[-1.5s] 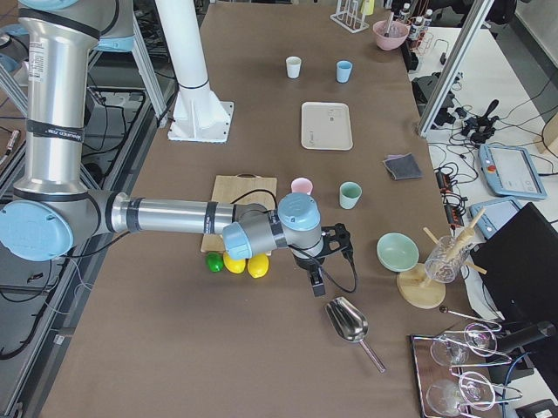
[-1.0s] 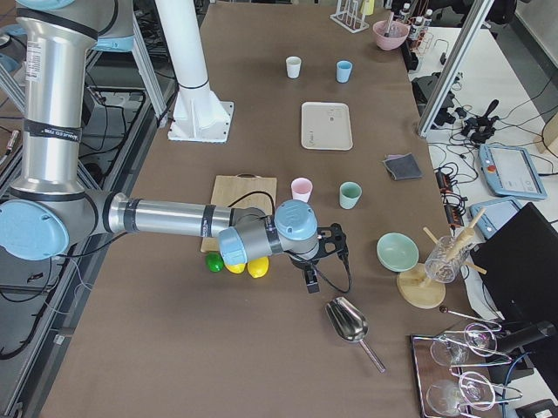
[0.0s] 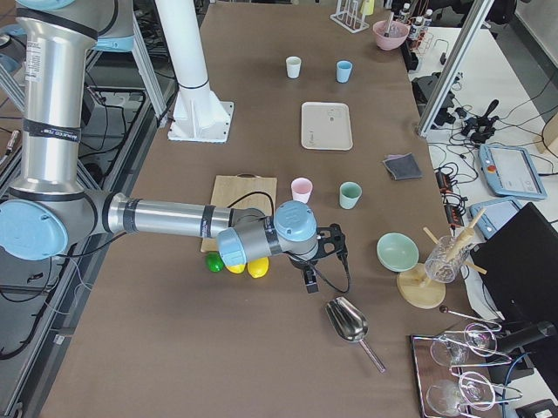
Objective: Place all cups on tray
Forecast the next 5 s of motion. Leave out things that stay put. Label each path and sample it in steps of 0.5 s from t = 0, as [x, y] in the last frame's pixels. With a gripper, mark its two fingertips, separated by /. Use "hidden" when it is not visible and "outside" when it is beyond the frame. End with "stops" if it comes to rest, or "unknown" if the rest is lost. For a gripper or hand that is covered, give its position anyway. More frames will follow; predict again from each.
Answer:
pink cup: [302, 191] [302, 191] [302, 191] [302, 191] [302, 191] [302, 191] [302, 191] [302, 190] [307, 174] [313, 158] [318, 141]
robot's left gripper: outside outside outside [326, 2]/[321, 8] [324, 19]/[320, 25] [324, 25]/[320, 30] [323, 25]/[320, 31] [321, 27]/[318, 33] [312, 38]/[310, 44] [301, 49]/[299, 55] [296, 56]/[294, 60]
robot's right gripper: [305, 255]/[312, 285] [303, 256]/[310, 285] [301, 246]/[308, 275] [303, 225]/[313, 252] [308, 199]/[315, 223] [305, 189]/[309, 209] [301, 195]/[304, 208] [300, 195]/[300, 196] [310, 178]/[310, 179] [323, 158]/[323, 158] [320, 146]/[320, 147]

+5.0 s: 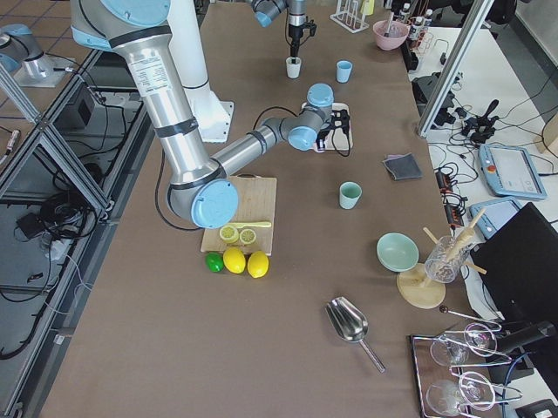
green cup: [350, 195] [350, 195] [350, 195] [350, 195] [350, 195] [350, 195] [350, 192] [350, 169] [350, 147] [344, 136] [335, 130]
white cup: [294, 67] hidden hidden hidden hidden [317, 104] [317, 104] [317, 104] [317, 104] hidden hidden
robot's left gripper: [296, 56]/[294, 60] [301, 64]/[301, 64] [314, 81]/[314, 81] [319, 95]/[319, 95] [326, 83]/[325, 89] [336, 69]/[335, 76] [341, 60]/[340, 68] [345, 48]/[342, 57] [345, 46]/[343, 56] [347, 50]/[346, 59] [344, 61]/[343, 68]
robot's right gripper: [320, 146]/[320, 146] [318, 135]/[318, 136] [318, 131]/[318, 135] [333, 130]/[334, 149] [351, 165]/[353, 185] [353, 184]/[354, 203] [349, 200]/[349, 208] [351, 191]/[351, 192] [353, 153]/[353, 154] [343, 136]/[343, 137] [334, 132]/[334, 133]

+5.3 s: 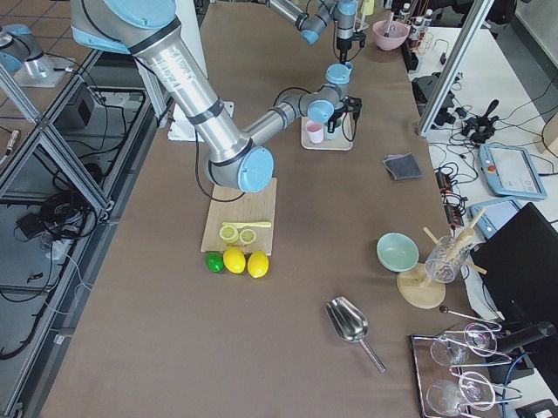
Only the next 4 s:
blue cup: [344, 73] hidden hidden [338, 104] stops
robot's left gripper: [343, 66]/[343, 71] [348, 75]/[348, 75] [339, 92]/[339, 92] [347, 75]/[348, 81] [346, 29]/[343, 37] [335, 0]/[330, 9] outside/[321, 3] stops
robot's right gripper: [331, 131]/[331, 132] [343, 123]/[342, 133] [357, 123]/[356, 141] [364, 131]/[364, 150] [373, 170]/[377, 193] [371, 217]/[380, 242] [350, 245]/[361, 272] [345, 249]/[355, 276] [344, 250]/[354, 277]

